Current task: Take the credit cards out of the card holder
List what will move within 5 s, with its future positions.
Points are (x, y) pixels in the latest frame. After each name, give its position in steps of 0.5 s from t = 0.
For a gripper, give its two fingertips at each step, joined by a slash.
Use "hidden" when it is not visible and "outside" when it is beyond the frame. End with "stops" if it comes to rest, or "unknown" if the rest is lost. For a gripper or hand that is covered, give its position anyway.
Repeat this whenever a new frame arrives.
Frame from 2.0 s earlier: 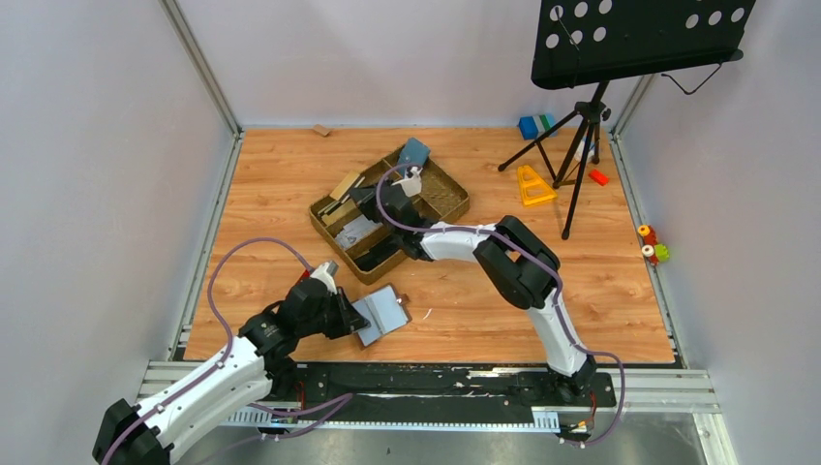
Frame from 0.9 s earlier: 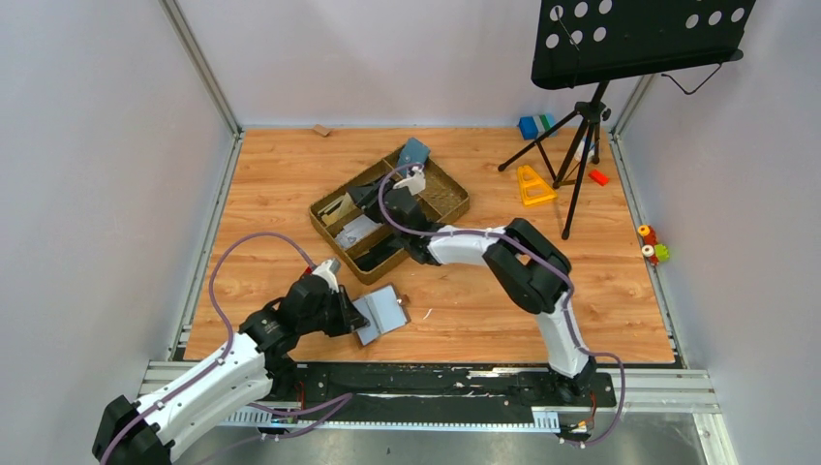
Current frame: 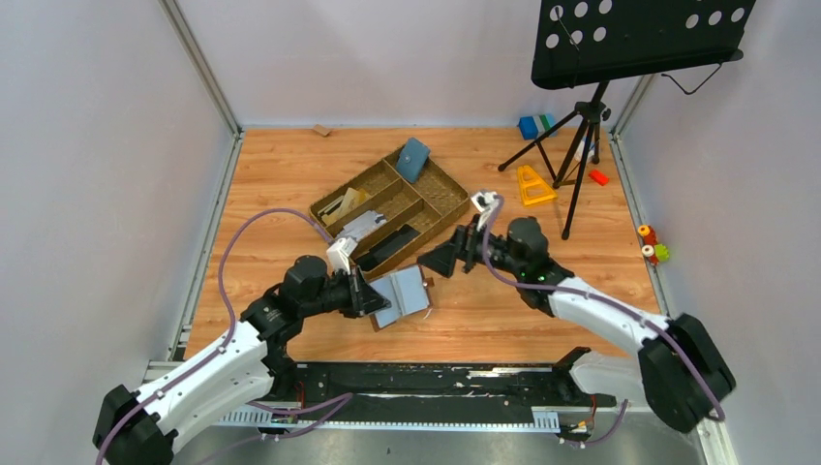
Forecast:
brown card holder with blue sleeves: (400, 295) (414, 285) (424, 276) (439, 265) (453, 260) (453, 264) (450, 262) stops
robot's left gripper: (389, 302)/(390, 302) (409, 286)/(409, 286) (413, 281)/(414, 282) (416, 275)/(418, 276) (339, 228)/(375, 231) (320, 202)/(344, 202) (342, 185)/(358, 186) (339, 196)/(356, 196) (352, 200)/(352, 200) (345, 192)/(345, 192) (346, 191)/(346, 191)
robot's right gripper: (417, 259)/(433, 248) (439, 280)/(450, 265) (448, 280)/(457, 270) (451, 275)/(451, 275) (473, 267)/(473, 267) (472, 274)/(473, 274) (472, 268)/(472, 268) stops

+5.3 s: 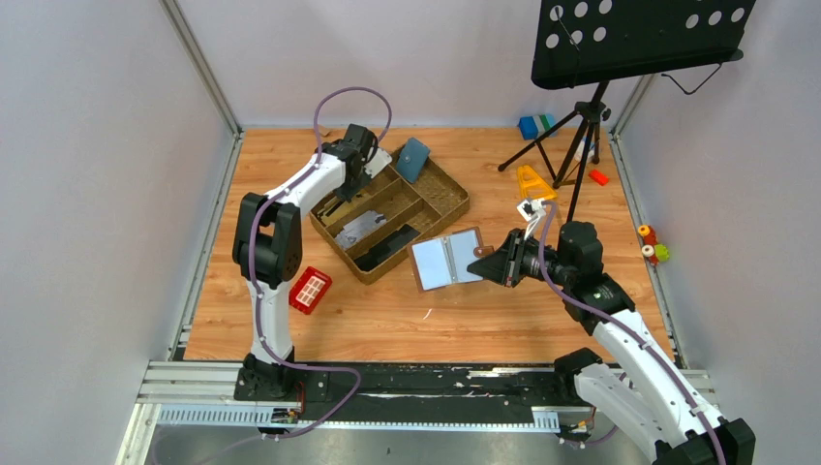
brown card holder with blue sleeves: (446, 259) (450, 257) (455, 258) (455, 263) (451, 269) (443, 278) (435, 285) (434, 293) (439, 305) (444, 315) (447, 321)
robot's left gripper: (340, 196)/(341, 197) (342, 190)/(354, 201) (364, 210)/(391, 219) (412, 264)/(427, 268) (433, 268)/(434, 269) (430, 273)/(430, 273) (432, 284)/(432, 284) (432, 295)/(432, 295) (439, 308)/(439, 308) (446, 315)/(446, 315) (445, 319)/(448, 320)
robot's right gripper: (469, 266)/(469, 266) (470, 266)/(470, 266) (475, 264)/(475, 264) (471, 273)/(471, 273) (465, 279)/(465, 279) (463, 285)/(463, 285) (441, 297)/(443, 296) (447, 303)/(448, 302) (452, 312)/(452, 312) (454, 319)/(458, 318) (452, 320)/(462, 319)

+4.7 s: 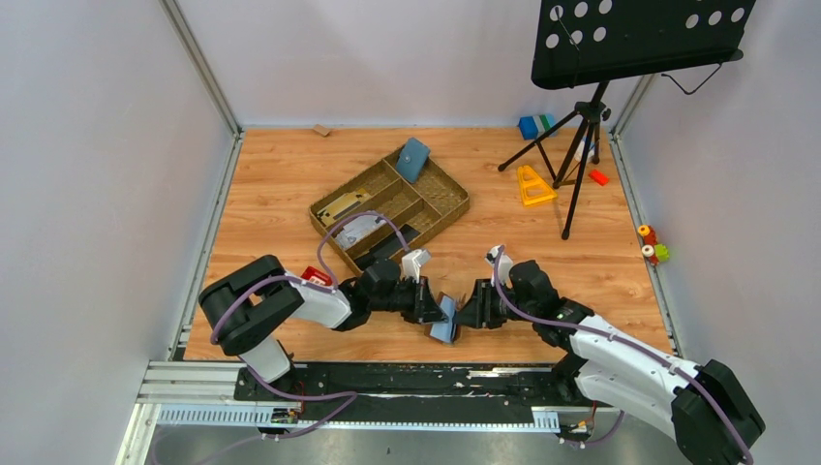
robot's left gripper: (447, 318)/(448, 319) (445, 320)/(446, 320) (442, 315)/(451, 318) (439, 322)/(454, 328) (438, 324)/(452, 330) (440, 324)/(448, 328) (445, 325)/(447, 326) (448, 323)/(449, 324) (444, 323)/(446, 324) (435, 319)/(451, 327) (394, 283)/(418, 289)

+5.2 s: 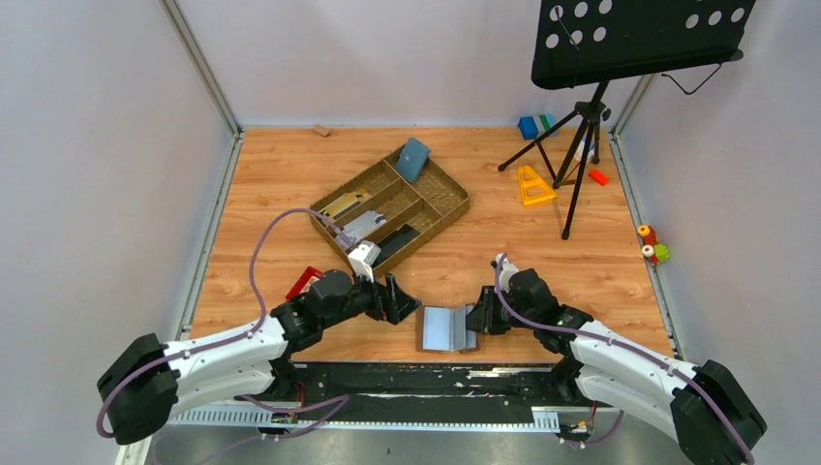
brown card holder with blue sleeves: (448, 328) (446, 328) (443, 328) (445, 326) (446, 322) (446, 311) (450, 310) (453, 312) (453, 313) (445, 308) (446, 308)
black credit card: hidden hidden (437, 329) (438, 326) (438, 321) (437, 311) (438, 311) (441, 314) (443, 314) (448, 308) (448, 308)
robot's left gripper: (396, 293)/(421, 301) (415, 322)/(438, 329) (431, 324)/(447, 329) (432, 328)/(437, 330) (432, 323)/(434, 323) (429, 313)/(431, 314) (432, 315)/(433, 315) (435, 316)/(436, 316) (434, 316)/(434, 317) (425, 310)/(425, 311) (427, 309)/(428, 310)
robot's right gripper: (461, 325)/(462, 325) (460, 323)/(461, 323) (452, 322)/(454, 322) (453, 321)/(455, 321) (466, 313)/(475, 311) (454, 313)/(460, 310) stops

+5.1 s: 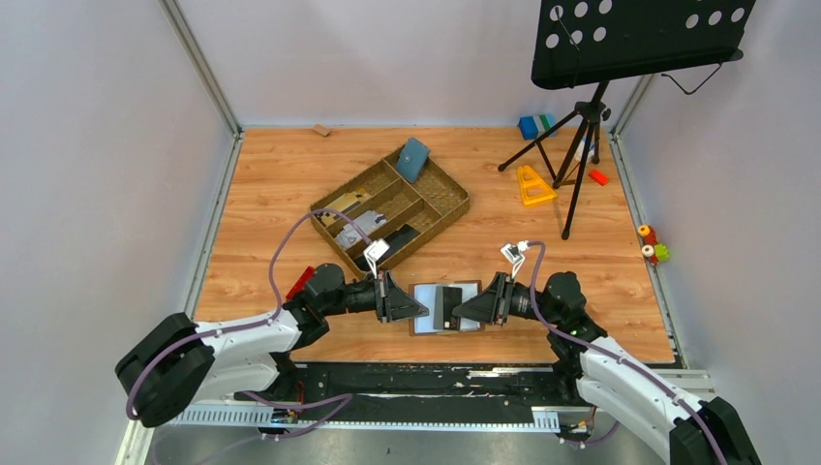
brown card holder with blue sleeves: (446, 308) (442, 303) (413, 303) (386, 305) stops
black credit card: (448, 308) (453, 304) (440, 263) (419, 228) (391, 233) (384, 242) (375, 246) (370, 246) (367, 247) (367, 247) (390, 243)
robot's left gripper: (427, 310)/(428, 310) (425, 307)/(426, 307) (400, 297)/(402, 297) (366, 309)/(368, 309) stops
robot's right gripper: (452, 311)/(454, 310) (454, 310)/(454, 310) (460, 251)/(460, 251) (412, 233)/(412, 233) (390, 229)/(390, 229) (387, 232)/(387, 232) (389, 220)/(389, 220) (384, 223)/(384, 223) (366, 215)/(381, 231) (399, 219)/(423, 237) (416, 222)/(423, 226)

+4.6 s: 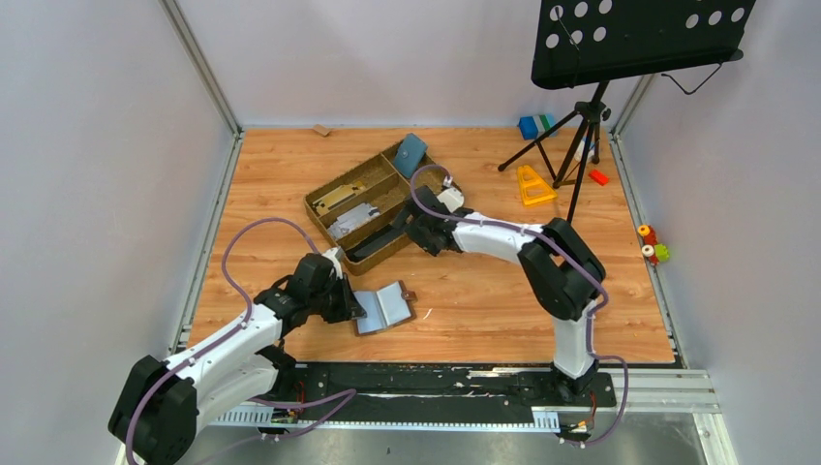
brown card holder with blue sleeves: (384, 308) (384, 310) (383, 310) (379, 296) (376, 280) (387, 282) (401, 273) (403, 278) (406, 282) (415, 289) (428, 302)
woven divided tray: (384, 206) (390, 208) (394, 210) (384, 207) (370, 199) stops
gold credit card: (336, 197) (349, 217) (359, 235) (348, 231) (336, 225) stops
black credit card: (367, 247) (399, 242) (426, 238) (414, 236) (402, 226) stops
teal wallet: (409, 155) (391, 156) (374, 157) (366, 154) (347, 149) stops
pile of silver cards: (353, 220) (374, 229) (392, 238) (380, 236) (368, 227) stops
pile of black cards: (377, 241) (404, 237) (426, 234) (416, 233) (402, 222) stops
robot's left gripper: (363, 314)/(365, 314) (365, 317)/(367, 316) (364, 317)/(366, 316) (362, 299)/(364, 299) (357, 275)/(359, 275) (372, 287)/(374, 287) (383, 272)/(384, 272) (392, 276)/(393, 275) (397, 281)/(398, 281) (402, 290)/(404, 290) (417, 309)/(424, 309)
robot's right gripper: (397, 225)/(421, 241) (428, 214)/(435, 218) (433, 204)/(444, 210) (423, 218)/(432, 223) (406, 201)/(418, 207) (427, 245)/(448, 243) (430, 291)/(441, 282) (420, 278)/(420, 278) (411, 287)/(412, 287) (430, 293)/(432, 292) (452, 302)/(456, 301)

